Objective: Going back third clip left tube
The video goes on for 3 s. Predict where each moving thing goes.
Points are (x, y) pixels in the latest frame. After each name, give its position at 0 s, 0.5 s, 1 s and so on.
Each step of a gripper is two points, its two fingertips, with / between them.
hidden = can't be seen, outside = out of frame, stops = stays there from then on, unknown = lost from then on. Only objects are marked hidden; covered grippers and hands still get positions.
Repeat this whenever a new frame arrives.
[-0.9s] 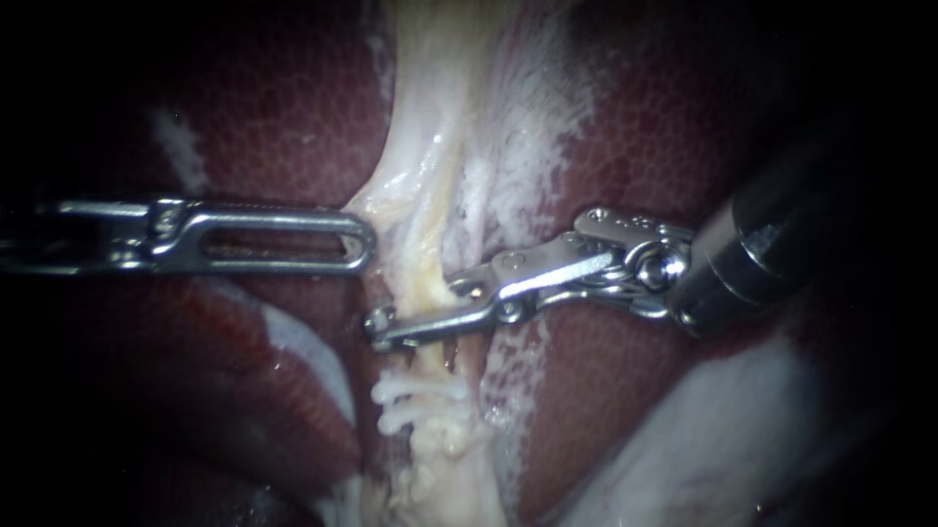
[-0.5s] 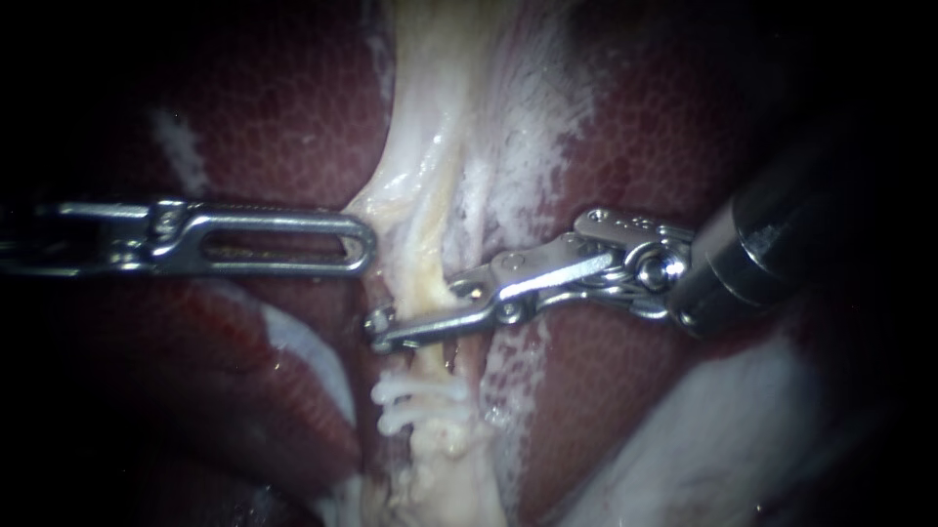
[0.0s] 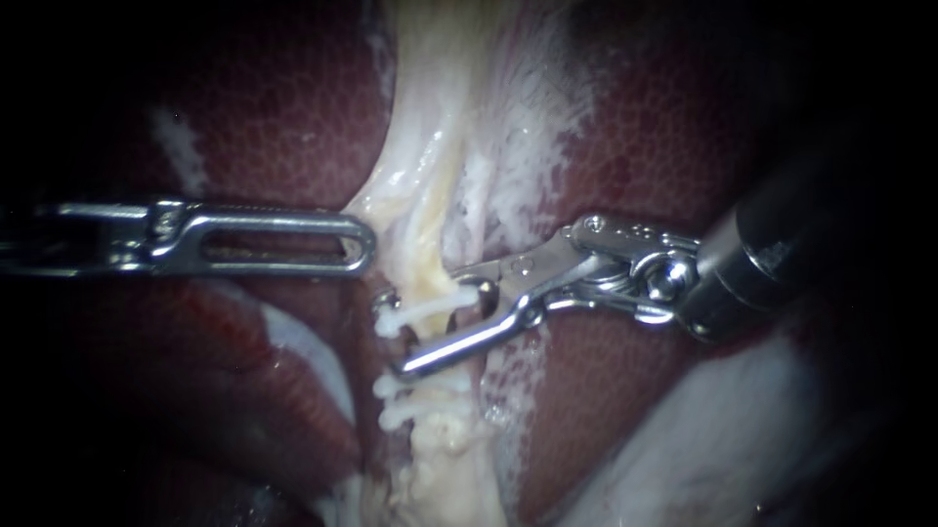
white surgical clip: (424, 309) (421, 307) (422, 309) (423, 310) (424, 312) (436, 308) (448, 305)
pale yellowish tissue tube: (422, 269) (422, 268) (423, 269) (424, 270) (425, 271) (437, 270) (450, 269)
left gripper: (375, 246)/(369, 258) (375, 246)/(369, 258) (376, 247)/(370, 259) (377, 248)/(371, 260) (378, 249)/(372, 261) (400, 248)/(394, 260) (422, 247)/(416, 259)
right gripper: (383, 302)/(399, 369) (383, 296)/(409, 381) (448, 268)/(471, 359) (513, 241)/(534, 338) (579, 214)/(596, 316) (580, 220)/(599, 324) (582, 227)/(601, 332)

